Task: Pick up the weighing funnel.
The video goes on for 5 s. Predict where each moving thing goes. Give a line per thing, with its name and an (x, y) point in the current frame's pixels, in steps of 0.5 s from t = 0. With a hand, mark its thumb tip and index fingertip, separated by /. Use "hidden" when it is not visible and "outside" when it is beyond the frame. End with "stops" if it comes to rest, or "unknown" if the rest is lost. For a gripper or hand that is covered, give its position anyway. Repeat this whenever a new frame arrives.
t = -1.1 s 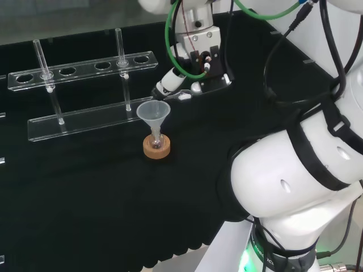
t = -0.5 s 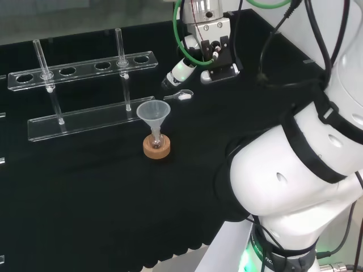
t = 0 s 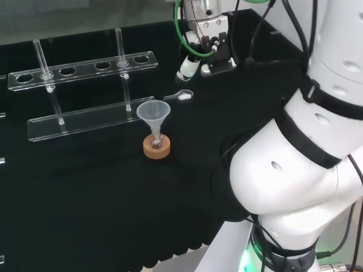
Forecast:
white robot hand: (178, 81)/(196, 61) (182, 79)/(196, 62) (185, 93)/(194, 73) (183, 100)/(189, 81) (181, 102)/(186, 84) (180, 101)/(184, 84) (184, 103)/(187, 86) (184, 103)/(186, 87) stops

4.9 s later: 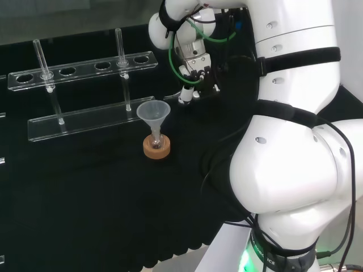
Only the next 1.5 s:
clear glass weighing funnel with white powder: (180, 95) (180, 95) (180, 91) (186, 82)
white robot hand: (182, 104)/(185, 89) (183, 104)/(185, 90) (183, 99)/(185, 86) (188, 91)/(191, 77)

